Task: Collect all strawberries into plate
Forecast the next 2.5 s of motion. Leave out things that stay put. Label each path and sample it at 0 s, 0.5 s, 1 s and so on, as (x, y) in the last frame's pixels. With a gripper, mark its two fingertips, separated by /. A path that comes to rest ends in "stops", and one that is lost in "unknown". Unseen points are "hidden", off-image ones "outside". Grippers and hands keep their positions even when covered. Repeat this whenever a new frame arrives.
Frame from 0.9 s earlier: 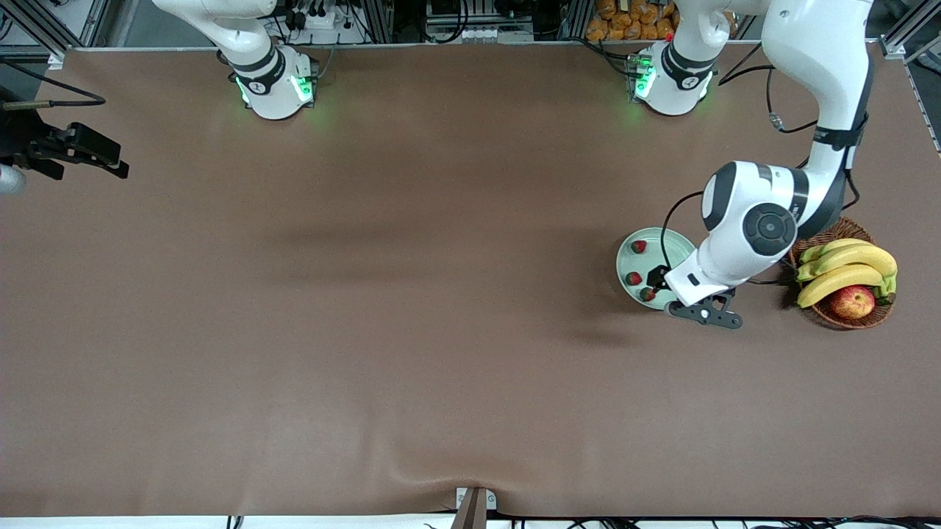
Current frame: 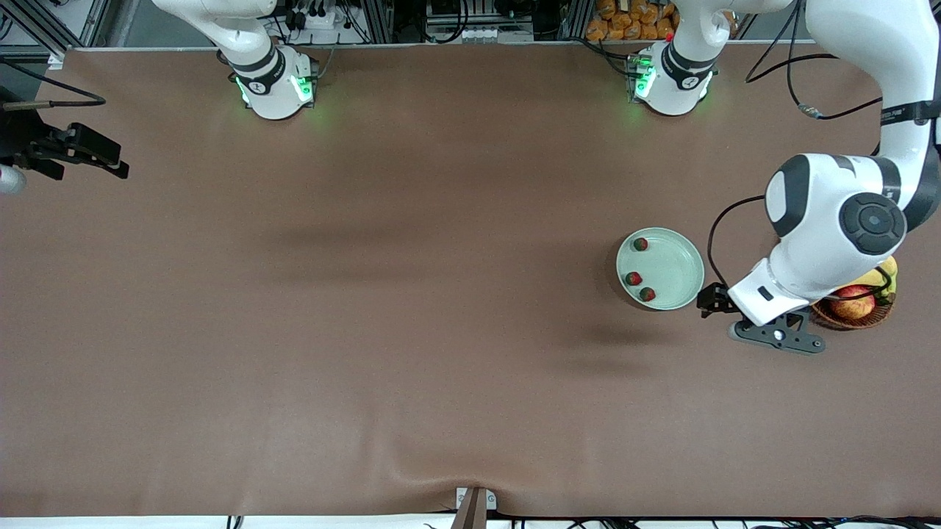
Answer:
robot's left gripper: (706, 314)/(756, 324) (746, 289)/(801, 301) (765, 194)/(830, 205) (766, 186)/(832, 197) (776, 203)/(843, 213) (814, 207)/(883, 210)

